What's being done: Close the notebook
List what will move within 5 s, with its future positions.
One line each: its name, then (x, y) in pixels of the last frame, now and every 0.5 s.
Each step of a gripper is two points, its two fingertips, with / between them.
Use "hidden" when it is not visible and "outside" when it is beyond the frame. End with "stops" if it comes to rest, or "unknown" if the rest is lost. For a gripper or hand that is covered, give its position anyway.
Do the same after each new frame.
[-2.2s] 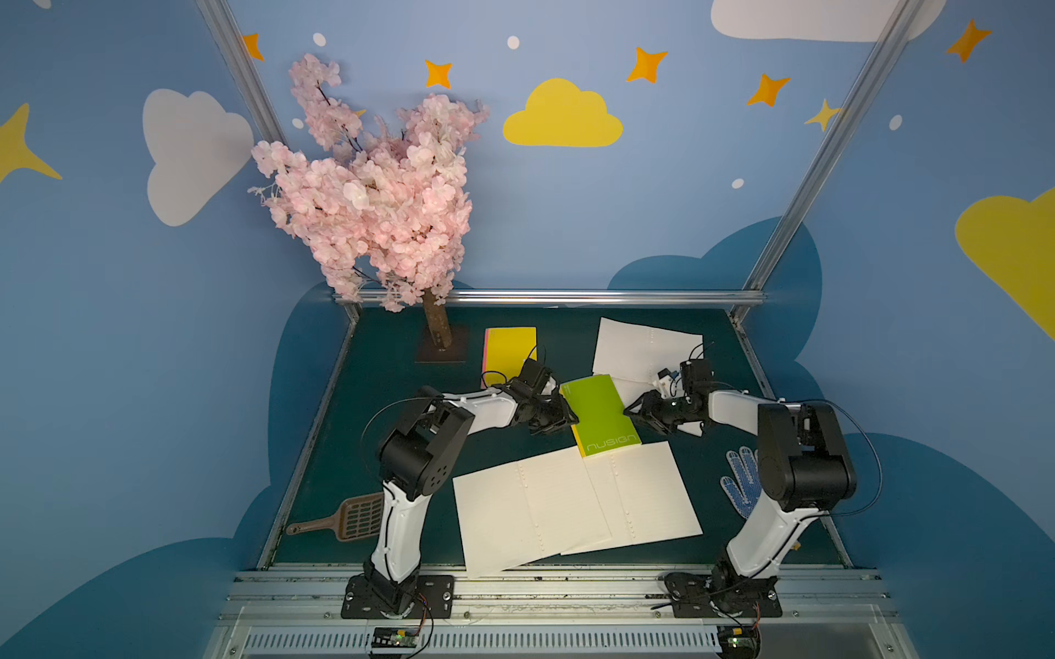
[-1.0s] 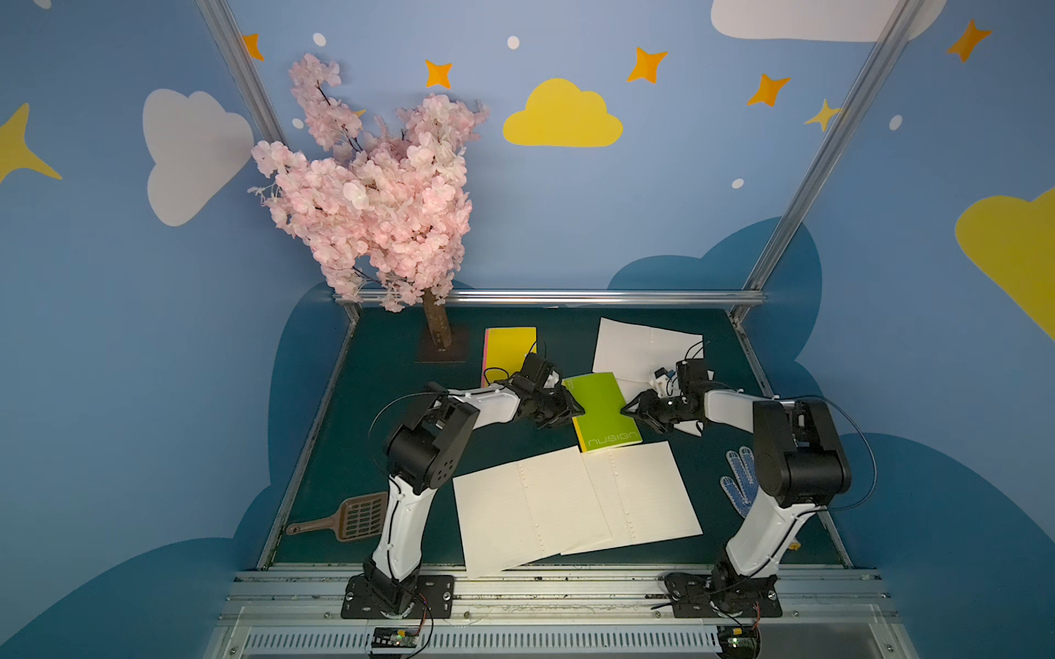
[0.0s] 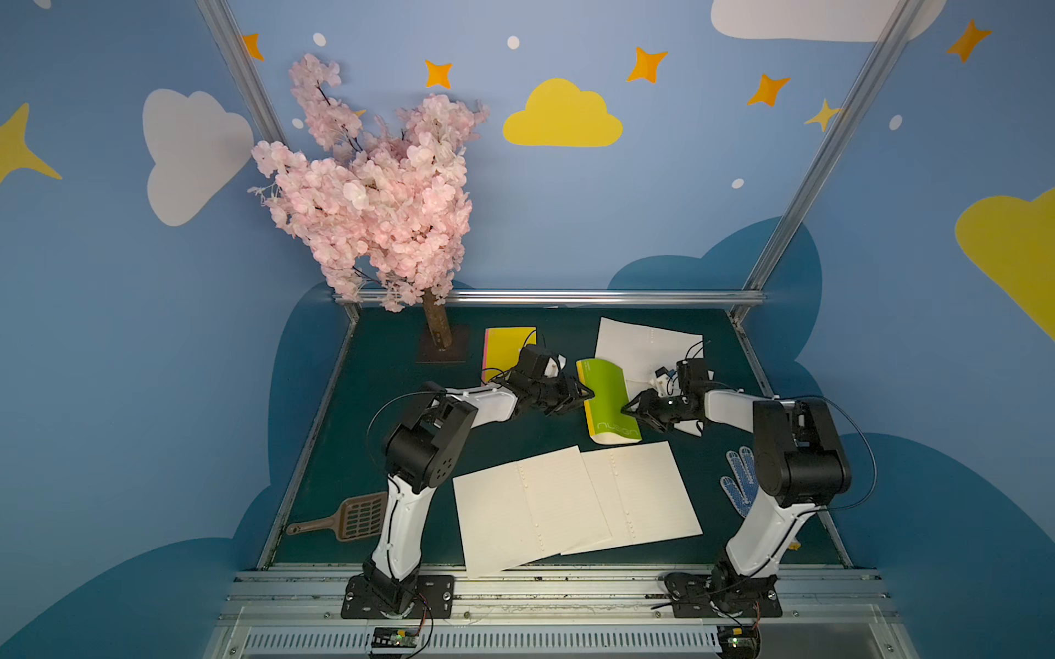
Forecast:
green notebook: (607, 402) (601, 400) (598, 398) (591, 389) (585, 379) (545, 391) (491, 389) (460, 396) (437, 400) (430, 406) (422, 412)
robot's left gripper: (587, 403)/(595, 396) (597, 412)/(605, 405) (587, 416)/(593, 412) (586, 410)/(587, 409) (576, 394)/(577, 394) (538, 408)/(538, 408) (488, 408)/(489, 408) (455, 410)/(456, 409) (435, 411)/(436, 410) (427, 412)/(430, 411) (400, 423)/(409, 419)

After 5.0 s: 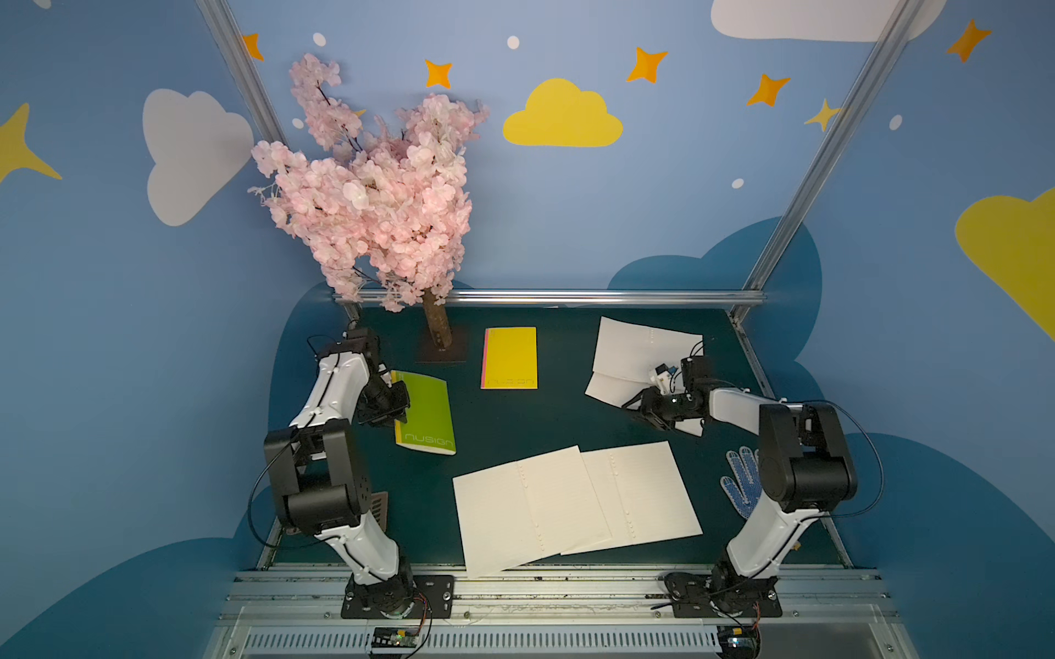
green notebook: (422, 412) (424, 425) (424, 425) (424, 425) (424, 425) (420, 425) (412, 423) (407, 421) (404, 420) (390, 417) (383, 415)
robot's left gripper: (400, 423)/(409, 419) (391, 419)/(407, 412) (421, 430)/(441, 420) (449, 433)/(469, 425) (462, 437)/(482, 429) (462, 438)/(482, 431) (450, 439)/(469, 431) (444, 436)/(462, 427) (440, 432)/(457, 422) (427, 427)/(444, 417) (419, 424)/(435, 413)

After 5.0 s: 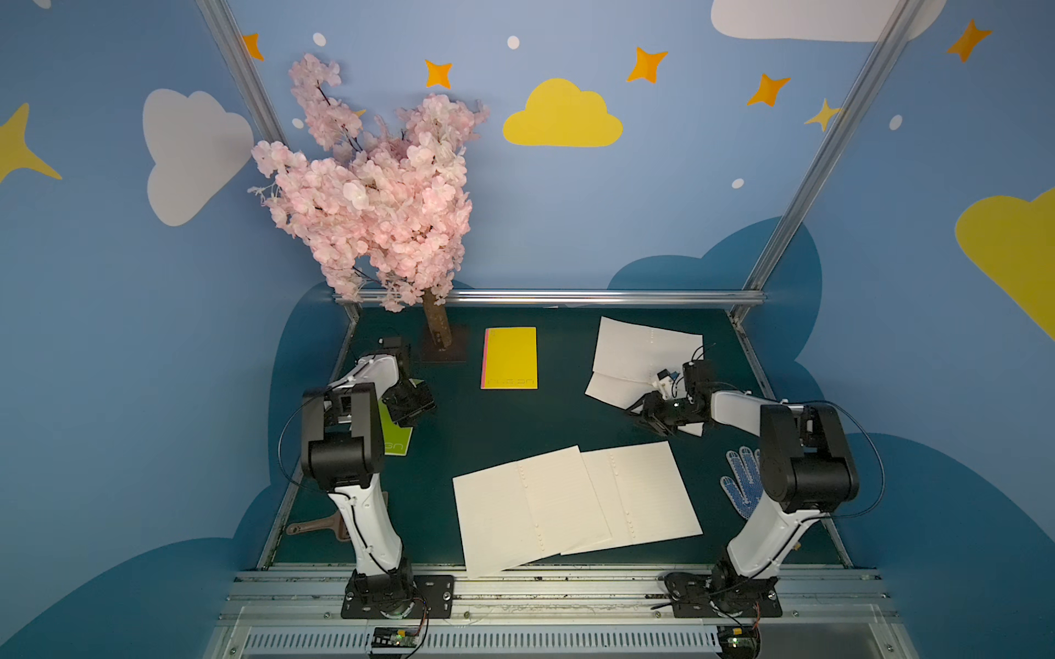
yellow notebook with pink spine: (531, 509) (531, 509) (531, 509) (531, 509) (531, 509) (531, 509) (531, 509) (531, 503) (530, 489) (530, 472) (531, 462)
robot's left gripper: (419, 424)/(435, 413) (420, 422)/(436, 412) (439, 414)/(457, 405) (490, 438)/(506, 432) (525, 470)/(543, 469) (530, 495)/(548, 496) (530, 494)/(548, 494) (531, 484)/(548, 482) (534, 471)/(550, 468) (535, 449)/(549, 444) (537, 441)/(550, 436)
robot's right gripper: (626, 413)/(635, 421) (626, 414)/(635, 422) (623, 411)/(632, 419) (603, 418)/(614, 424) (602, 427)/(613, 433) (602, 427)/(613, 433) (602, 428)/(613, 433) (600, 429)/(611, 434) (594, 432)/(606, 437) (586, 438)/(597, 443) (585, 444)/(597, 448)

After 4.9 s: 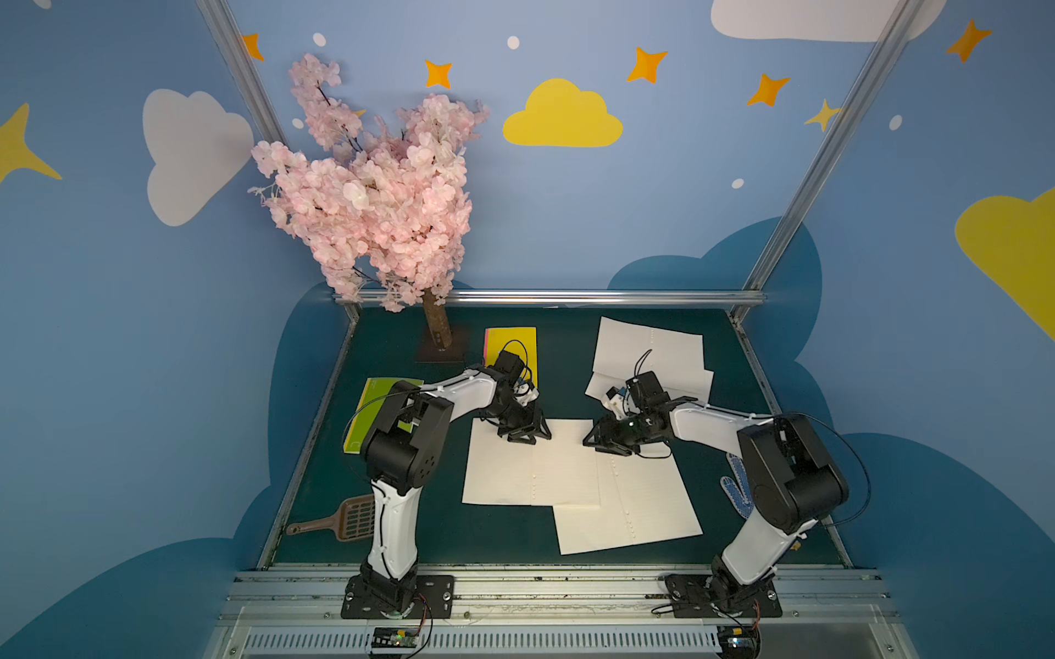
robot's left gripper: (537, 441)/(550, 436) (537, 437)/(551, 431) (535, 429)/(550, 424) (509, 438)/(527, 433) (483, 464)/(504, 456) (466, 479)/(487, 467) (471, 482)/(490, 470) stops

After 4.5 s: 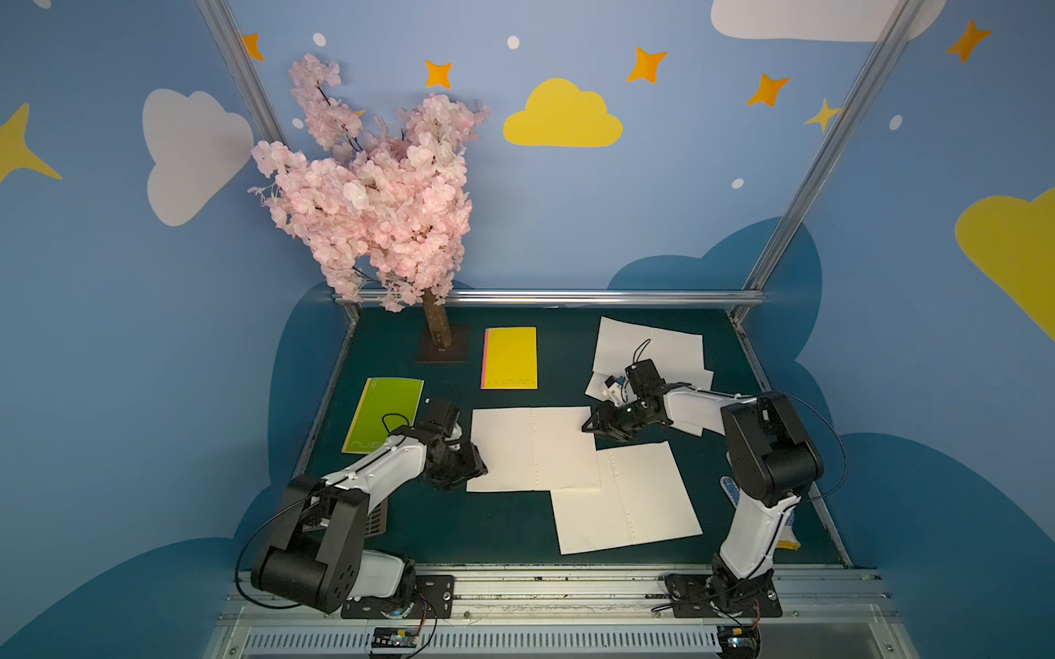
yellow notebook with pink spine: (532, 448) (533, 448) (534, 447) (534, 443) (543, 442) (550, 440) stops
robot's left gripper: (471, 482)/(489, 471) (476, 481)/(493, 471) (483, 475)/(499, 464) (493, 461)/(508, 452) (517, 444)/(531, 437) (542, 440)/(556, 437) (553, 437)/(566, 436) (531, 442)/(547, 439) (525, 454)/(539, 450) stops

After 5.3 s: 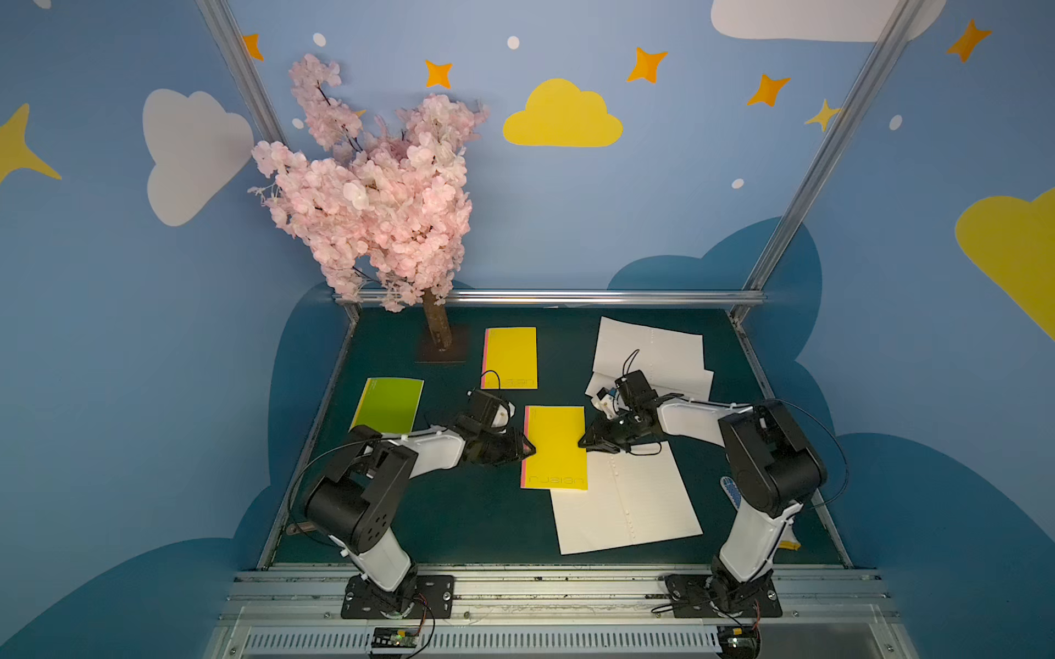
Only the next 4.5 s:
yellow notebook with pink spine: (554, 446) (543, 443) (526, 439) (502, 437) (480, 436) (469, 431) (464, 426) stops
robot's left gripper: (525, 456)/(537, 452) (516, 453)/(528, 447) (497, 449)/(508, 443) (474, 447)/(486, 439) (452, 448)/(463, 439) (439, 441)/(450, 431) (434, 434)/(445, 423) (432, 430)/(443, 419) (424, 428)/(437, 415) (456, 426)/(469, 414)
robot's right gripper: (579, 445)/(584, 447) (569, 442)/(575, 443) (550, 437)/(555, 439) (527, 434)/(533, 435) (506, 433)/(512, 435) (494, 428)/(500, 430) (489, 421)/(495, 423) (489, 417)/(495, 420) (495, 413)/(503, 416) (513, 411)/(522, 413)

